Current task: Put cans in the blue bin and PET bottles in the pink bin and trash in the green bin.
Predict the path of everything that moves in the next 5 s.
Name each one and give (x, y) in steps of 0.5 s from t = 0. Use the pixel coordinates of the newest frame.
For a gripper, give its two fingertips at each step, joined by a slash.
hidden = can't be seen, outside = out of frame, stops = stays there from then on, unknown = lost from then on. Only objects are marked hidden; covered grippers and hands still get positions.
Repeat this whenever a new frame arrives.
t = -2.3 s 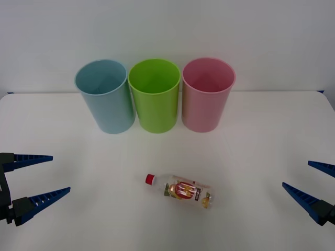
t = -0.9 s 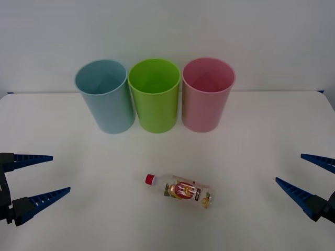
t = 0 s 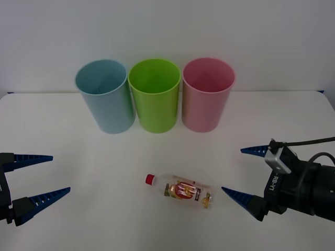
clear PET bottle with red cap: (182, 190) (182, 190) (182, 190) (182, 190) (182, 190) (182, 190) (182, 189) (182, 187) (179, 183) (179, 170) (199, 124)
robot's right gripper: (227, 188)/(244, 153) (210, 189)/(225, 154) (209, 199)/(221, 164) (200, 206)/(212, 172) (192, 205)/(205, 173) (183, 206)/(196, 175) (180, 205)/(193, 174) (181, 201)/(191, 179) (183, 193)/(185, 186) (175, 186)/(179, 179) (188, 164)/(193, 157)

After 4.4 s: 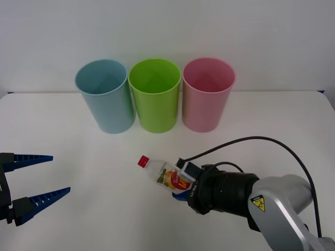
clear PET bottle with red cap: (175, 179) (195, 133) (214, 87) (216, 57) (215, 31) (219, 29) (214, 40) (211, 63) (208, 87) (206, 105) (207, 103)
robot's right gripper: (176, 188)/(179, 181) (186, 174)/(191, 166) (203, 108)/(210, 102) (212, 55)/(220, 52) (205, 42)/(212, 41) (210, 39)/(217, 38) (205, 48)/(212, 47) (205, 52)/(213, 51) (193, 55)/(222, 49) (193, 54)/(223, 48) (205, 50)/(234, 40)

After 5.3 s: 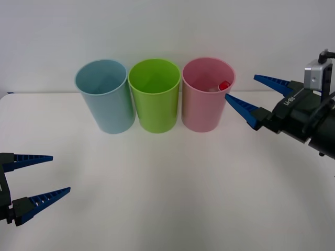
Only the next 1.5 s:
robot's right gripper: (228, 95)/(255, 78) (251, 152)/(275, 130) (250, 182)/(266, 155) (254, 190)/(268, 161)

